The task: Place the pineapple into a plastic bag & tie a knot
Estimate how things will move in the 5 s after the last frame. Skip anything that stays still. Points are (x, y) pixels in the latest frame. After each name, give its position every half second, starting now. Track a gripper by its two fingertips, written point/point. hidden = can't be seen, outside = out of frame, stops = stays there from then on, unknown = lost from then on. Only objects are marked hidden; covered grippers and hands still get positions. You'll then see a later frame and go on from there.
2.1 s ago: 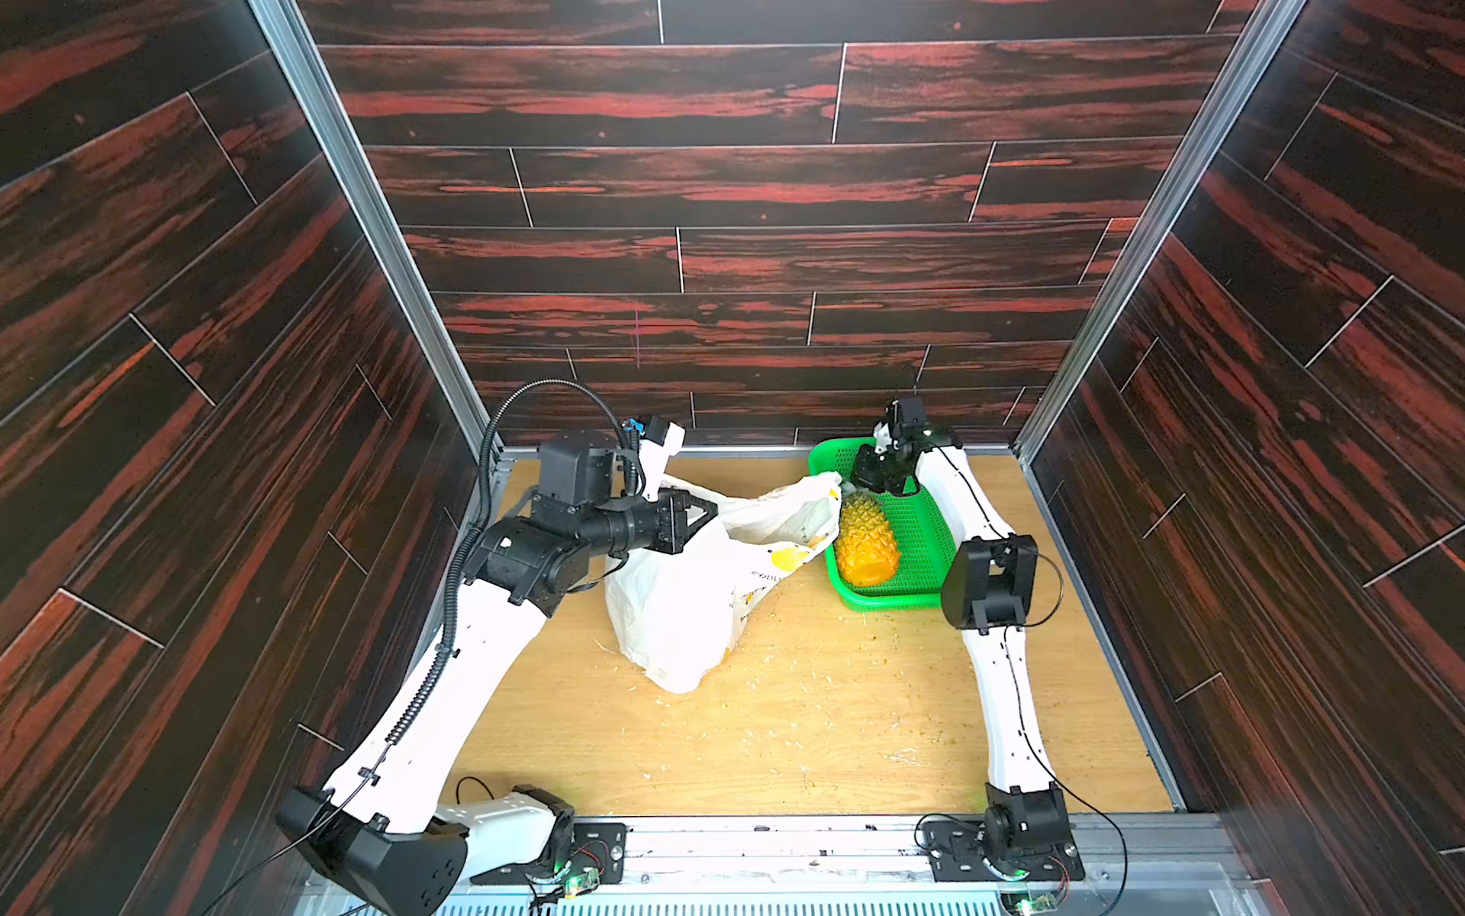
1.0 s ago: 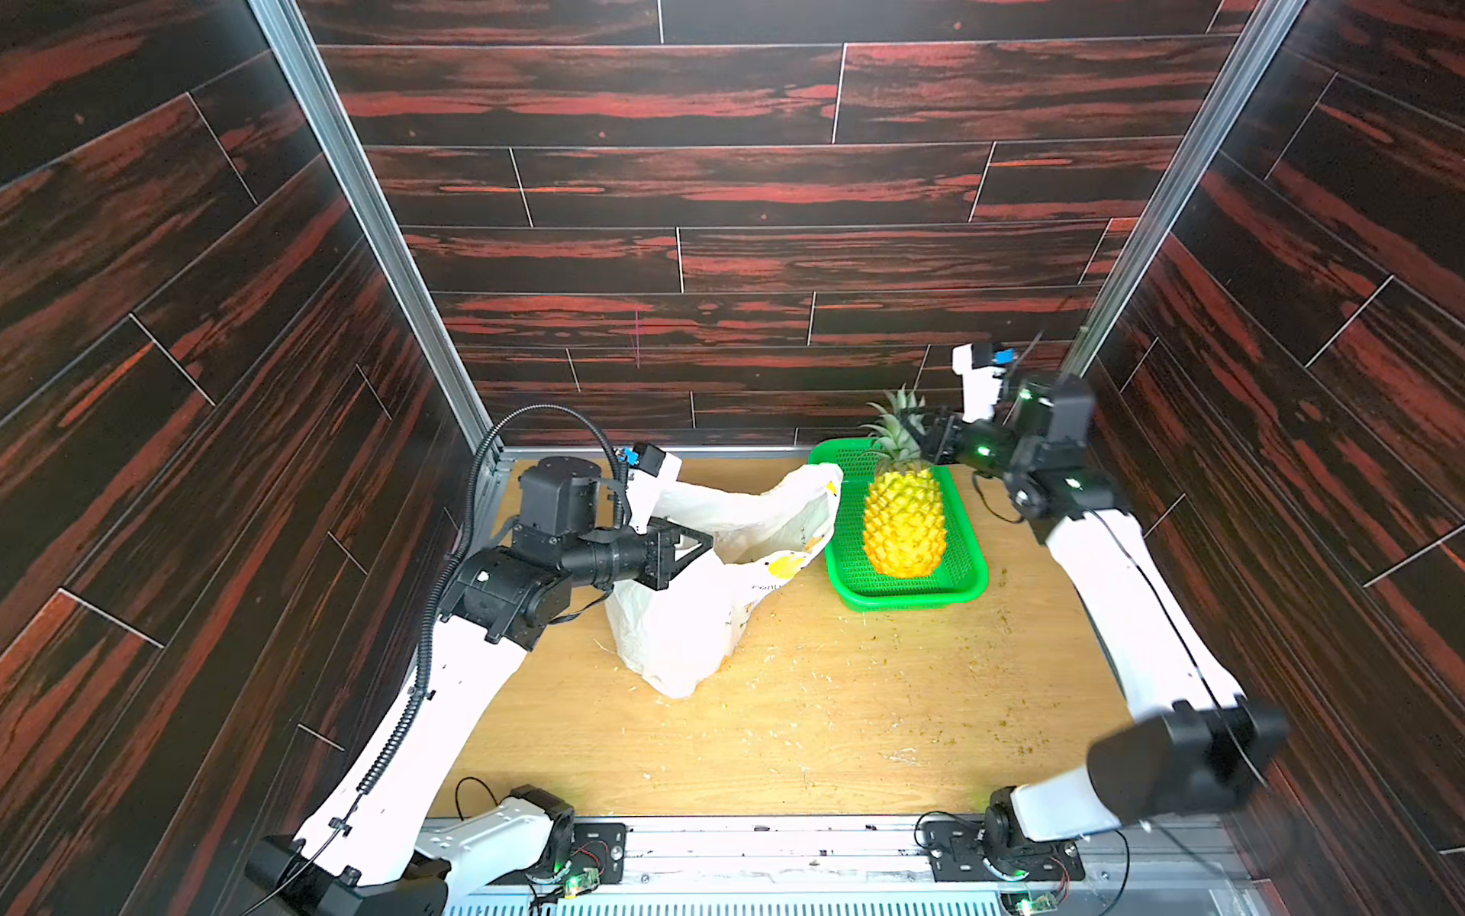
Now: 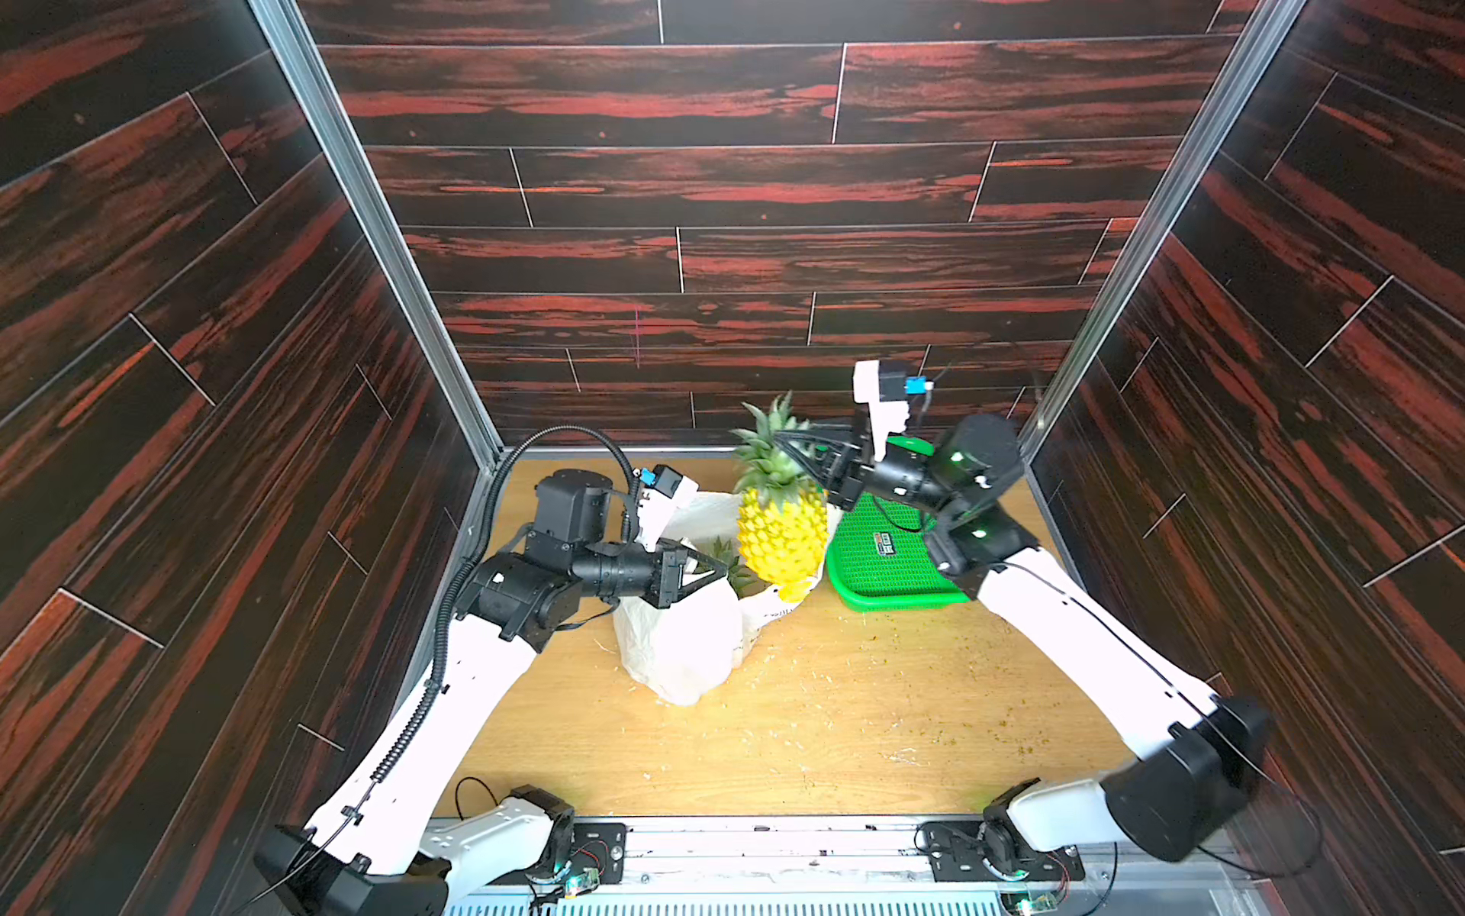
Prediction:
yellow pineapple: (781, 511) (753, 528) (759, 531) (744, 577) (728, 623) (720, 648) (724, 641) (728, 633) (738, 611) (738, 585) (751, 580)
white plastic bag with yellow prints: (707, 593) (710, 593) (713, 584) (721, 596) (728, 609) (732, 614) (732, 609) (731, 605) (725, 597) (735, 585) (744, 582)
robot's left gripper: (725, 571)/(725, 571) (725, 569)/(725, 569) (719, 572)/(719, 572) (702, 557)/(702, 558) (695, 547)/(696, 547) (706, 519)/(706, 519) (710, 515)/(710, 515) (714, 514)/(715, 514) (703, 497)/(703, 497) (716, 479)/(717, 479) (716, 473)/(717, 473)
robot's right gripper: (775, 434)/(775, 431) (741, 479)/(743, 475) (753, 480)/(756, 476) (730, 547)/(741, 517) (780, 474)/(806, 450) (797, 631)/(827, 612) (754, 740)/(752, 680) (723, 735)/(708, 704) (734, 666)/(734, 665) (783, 453)/(784, 453) (825, 411)/(825, 411)

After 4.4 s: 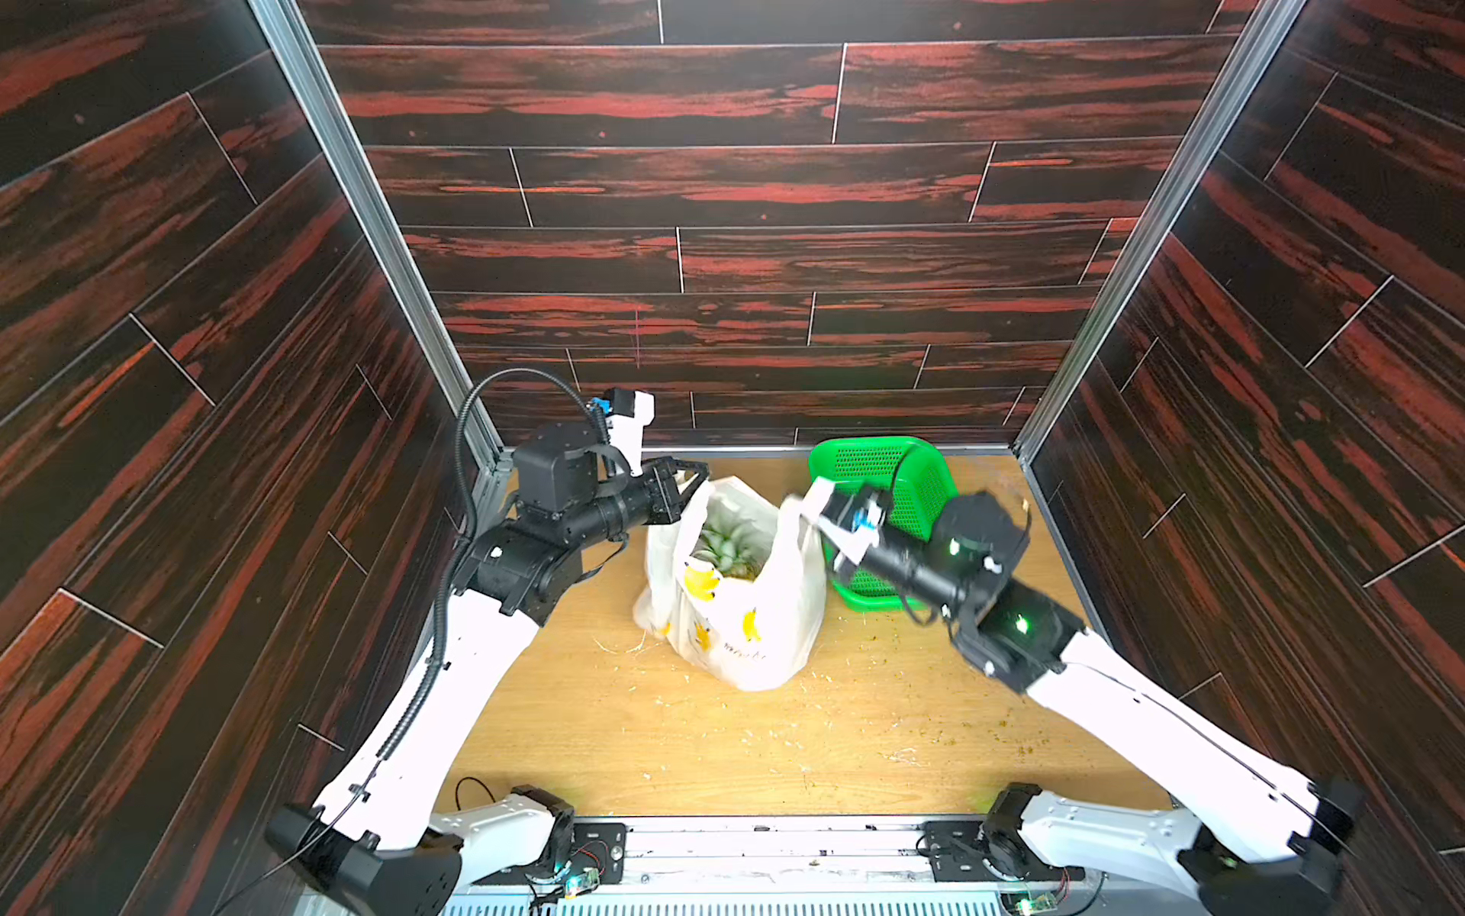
yellow pineapple: (735, 586) (748, 582) (761, 577) (775, 577) (790, 580) (805, 584) (818, 588) (829, 591) (774, 572) (785, 560) (804, 557)
white plastic bag with yellow prints: (732, 586) (742, 583) (751, 579) (759, 578) (766, 578) (773, 579) (802, 578) (833, 581) (780, 573) (770, 555) (786, 555)
green plastic basket: (895, 522) (895, 521) (895, 520) (895, 519) (896, 518) (897, 518) (910, 521) (923, 524) stops
robot's left gripper: (708, 469)/(708, 469) (729, 490)/(730, 490) (717, 522)/(717, 522) (715, 536)/(715, 536) (747, 514)/(748, 514) (759, 515)/(760, 515) (752, 504)/(752, 504) (762, 494)/(763, 494) (687, 495)/(688, 494) (697, 480)/(697, 480) (739, 484)/(740, 484)
robot's right gripper: (782, 496)/(783, 495) (793, 412)/(793, 412) (815, 434)/(816, 434) (830, 510)/(853, 487) (891, 555)/(928, 532) (879, 574)/(920, 583) (892, 545)/(892, 546) (836, 435)/(837, 434) (896, 455)/(897, 455) (876, 453)/(877, 453) (863, 449)/(864, 449)

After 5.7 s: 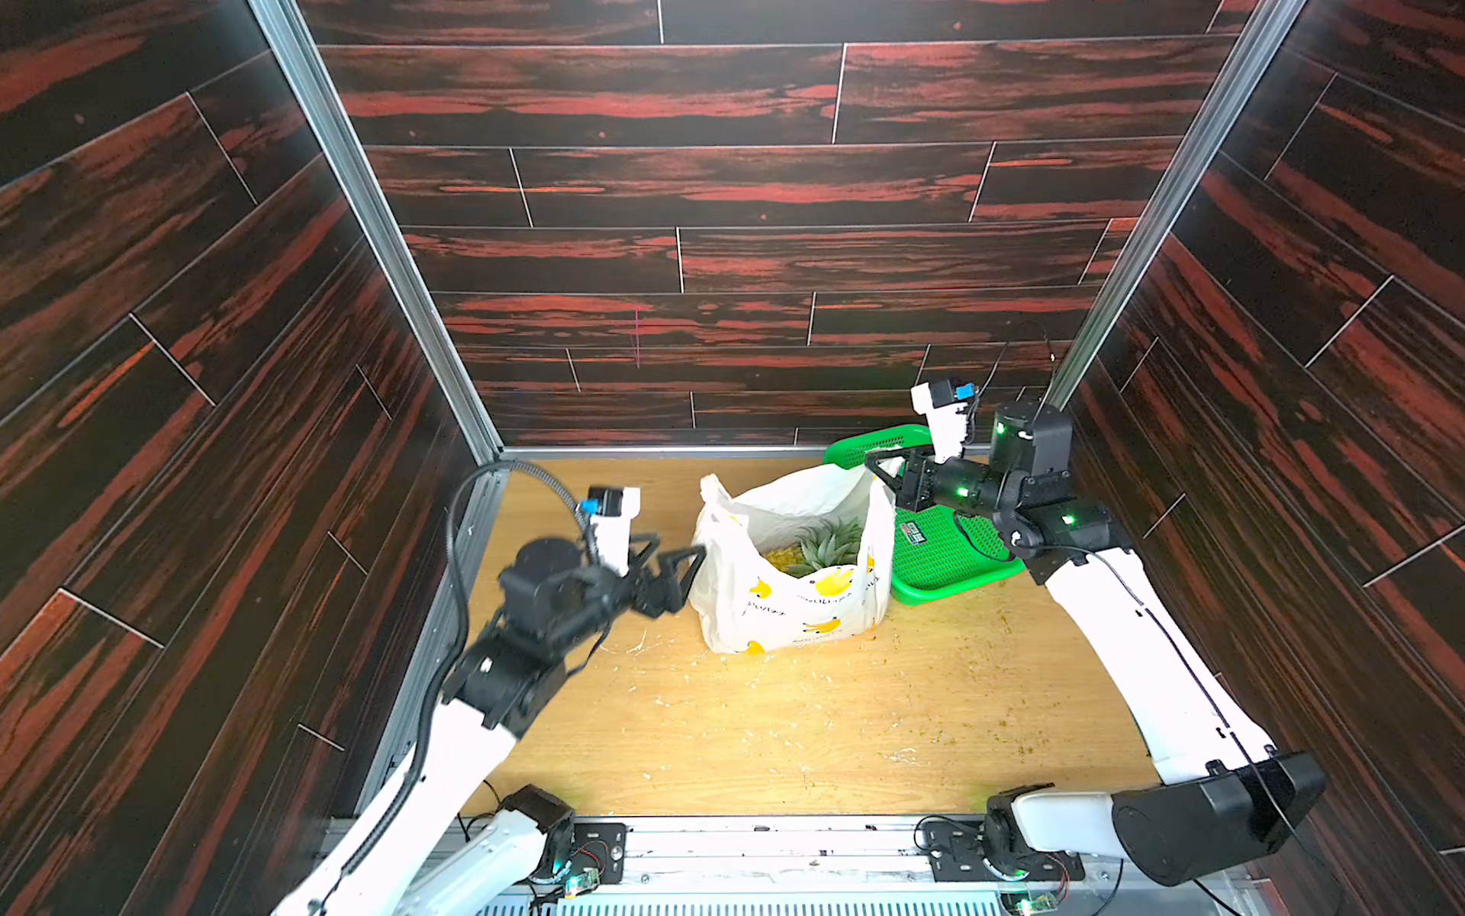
robot's left gripper: (661, 537)/(704, 550) (675, 509)/(726, 544) (703, 483)/(746, 536) (708, 485)/(745, 540) (725, 479)/(759, 530) (746, 476)/(782, 529) (756, 504)/(760, 509) (759, 479)/(759, 480) (746, 492)/(747, 492) stops
robot's right gripper: (867, 459)/(867, 459) (866, 465)/(867, 465) (861, 462)/(861, 462) (860, 463)/(860, 463) (859, 463)/(860, 463) (856, 460)/(857, 460) (856, 460)/(857, 460) (857, 464)/(867, 461) (889, 481)/(924, 463) (877, 529)/(913, 494) (856, 514)/(883, 462)

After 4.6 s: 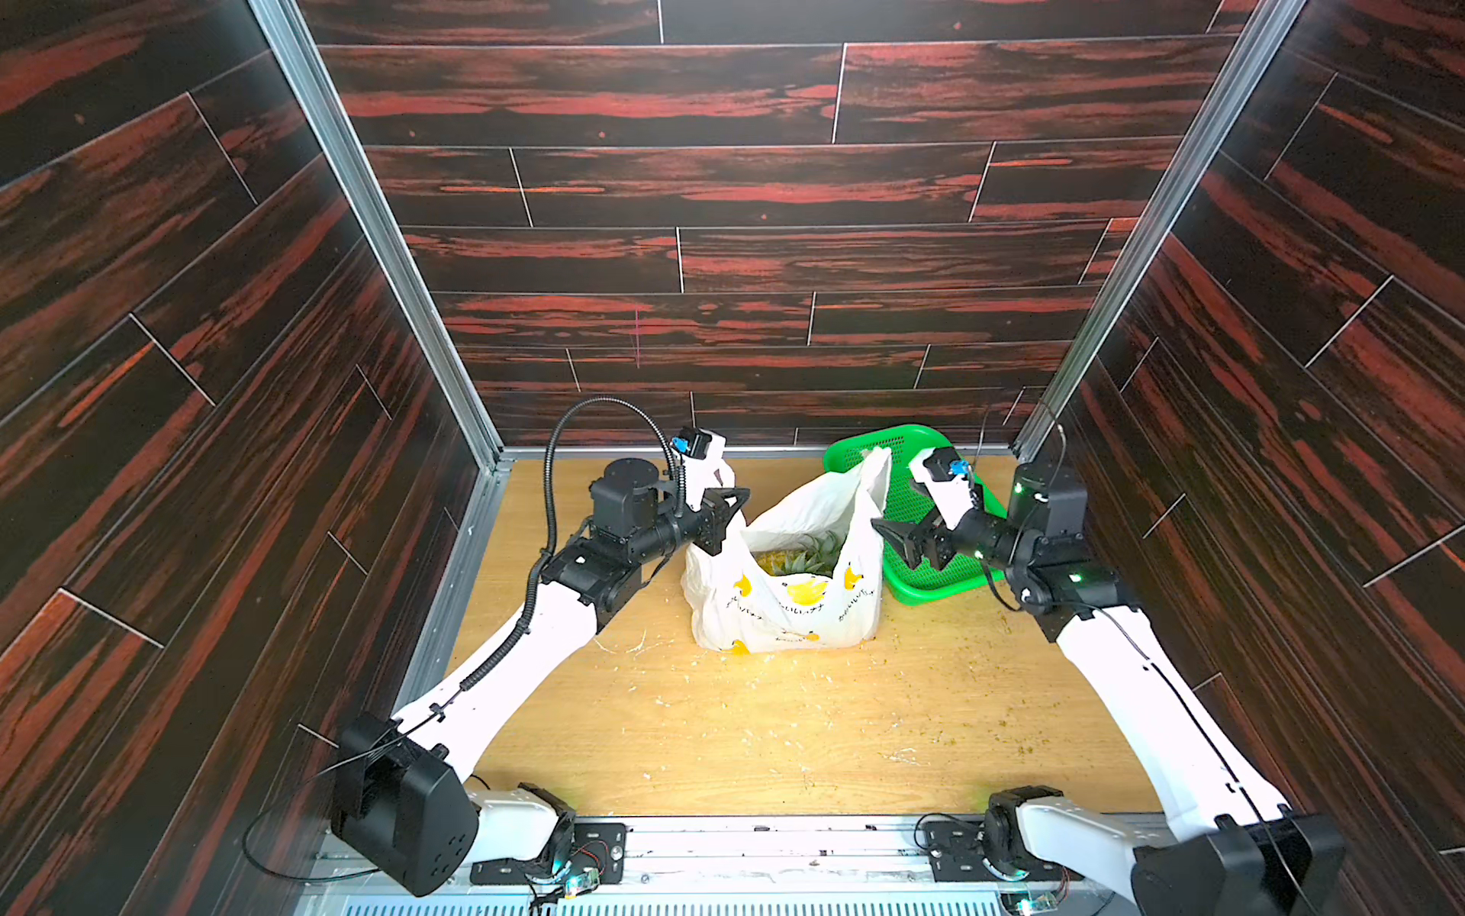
yellow pineapple: (803, 568) (803, 570) (803, 568) (802, 570) (801, 570) (801, 570) (797, 574) (785, 585) (774, 595) (772, 586) (770, 577)
white plastic bag with yellow prints: (787, 561) (785, 563) (787, 563) (787, 567) (787, 568) (786, 568) (783, 572) (778, 581) (774, 591) (757, 585) (740, 578)
robot's left gripper: (747, 492)/(748, 493) (754, 497)/(755, 497) (760, 493)/(760, 493) (733, 495)/(771, 525) (712, 483)/(739, 524) (737, 517)/(739, 533) (752, 502)/(753, 502) (770, 514)/(770, 514) (753, 536)/(754, 536) stops
robot's right gripper: (874, 521)/(910, 483) (853, 511)/(876, 458) (851, 484)/(855, 472) (851, 481)/(851, 481) (851, 483)/(851, 483) (850, 487)/(850, 486) (823, 505)/(824, 504) (787, 528)/(787, 528) (775, 508)/(775, 507) (776, 518)/(776, 517) (777, 536)/(780, 501)

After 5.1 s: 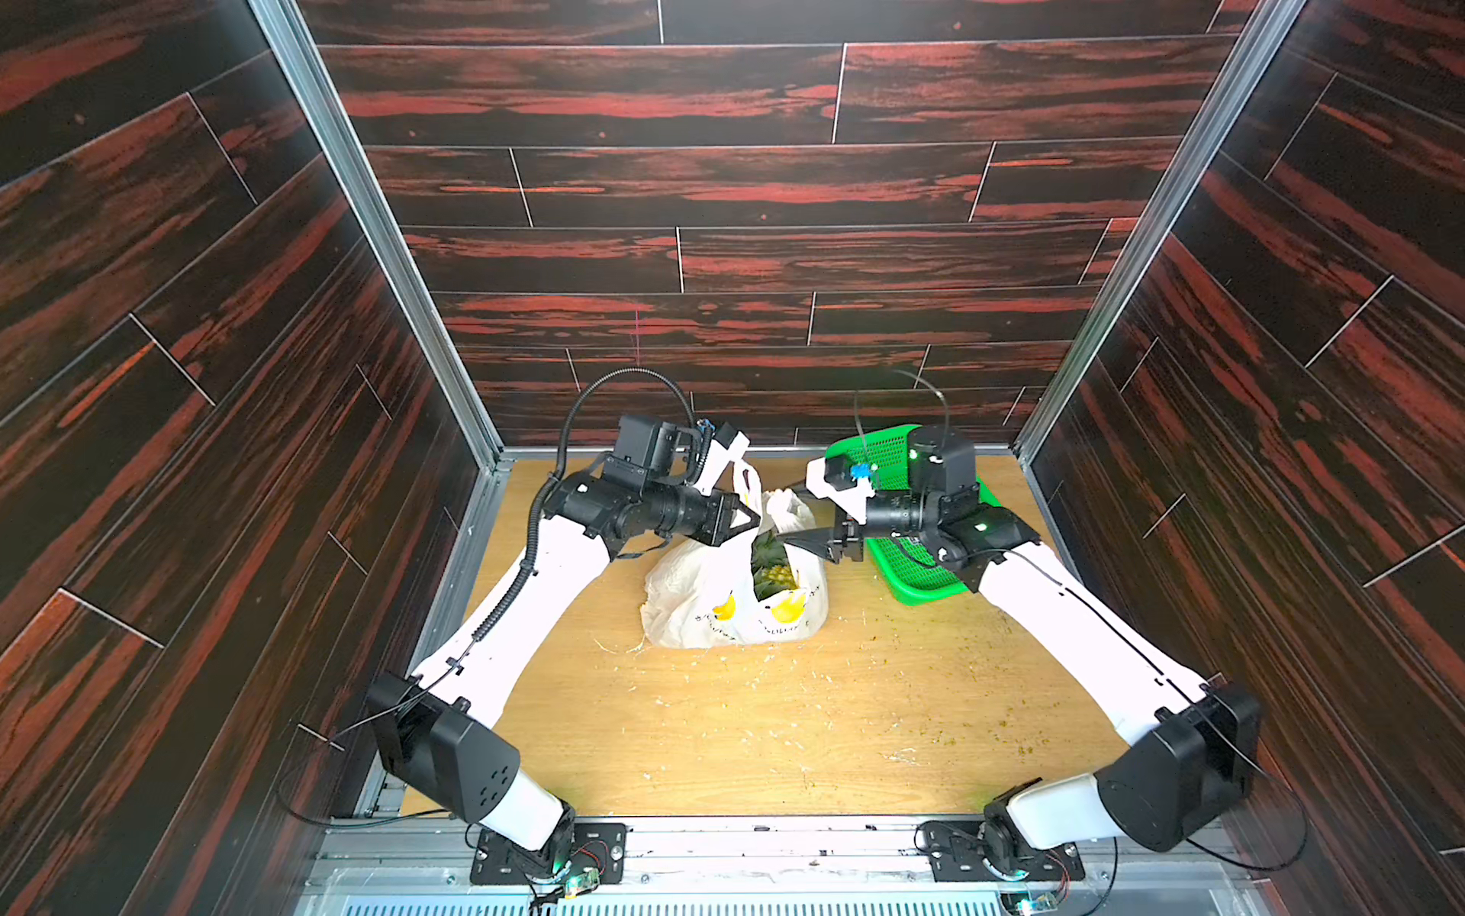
white plastic bag with yellow prints: (737, 577) (737, 569) (737, 568) (737, 568) (737, 570) (737, 578) (736, 585) (735, 592) (734, 600) stops
robot's left gripper: (758, 521)/(759, 521) (762, 520)/(763, 520) (760, 517)/(761, 518) (762, 517)/(762, 517) (763, 515)/(764, 515) (768, 520)/(768, 520) (769, 522)/(770, 523) (768, 536)/(771, 537) (771, 540)/(771, 541) (704, 542)/(728, 569) (708, 606)/(724, 661)
robot's right gripper: (779, 537)/(783, 494) (808, 497)/(824, 464) (794, 482)/(820, 457) (790, 499)/(798, 448) (785, 484)/(785, 484) (776, 527)/(776, 527) (766, 534)/(766, 533) stops

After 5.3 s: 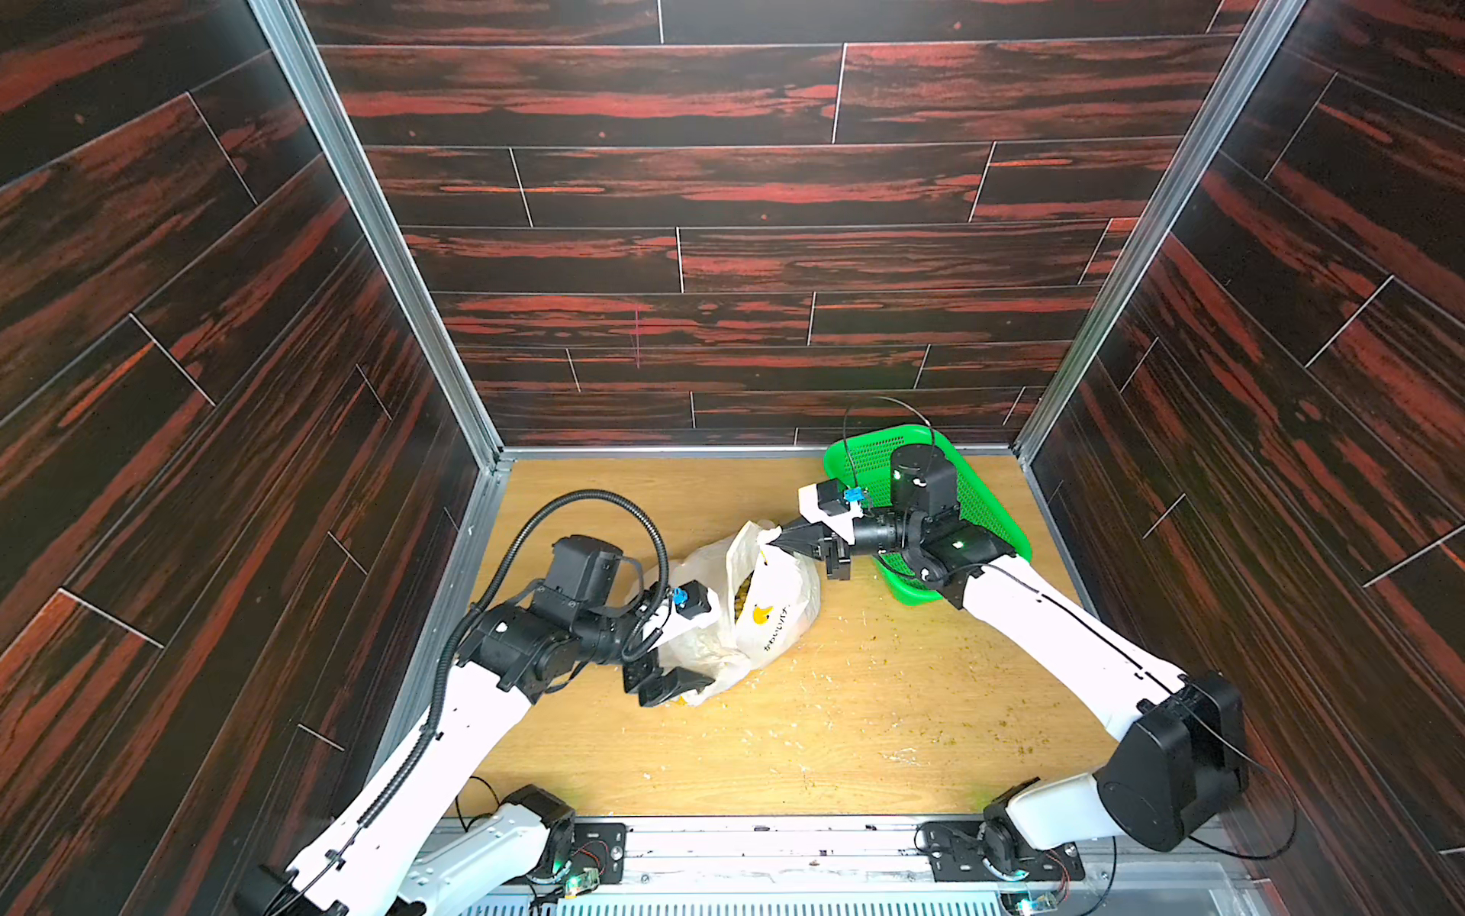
robot's left gripper: (701, 621)/(712, 681) (705, 630)/(713, 693) (719, 639)/(722, 677) (730, 627)/(730, 628) (752, 589)/(753, 589) (764, 598)/(765, 599) (767, 601)/(767, 602) (765, 596)/(765, 597) (758, 583)/(759, 584) stops
robot's right gripper: (764, 540)/(764, 539) (765, 540)/(765, 539) (765, 540)/(765, 539) (771, 540)/(771, 540) (779, 573)/(779, 572) (761, 598)/(761, 597) (772, 614)/(771, 567) (822, 539)/(828, 507) (787, 484)/(790, 464) (769, 542)/(762, 519) (758, 543)/(751, 520)

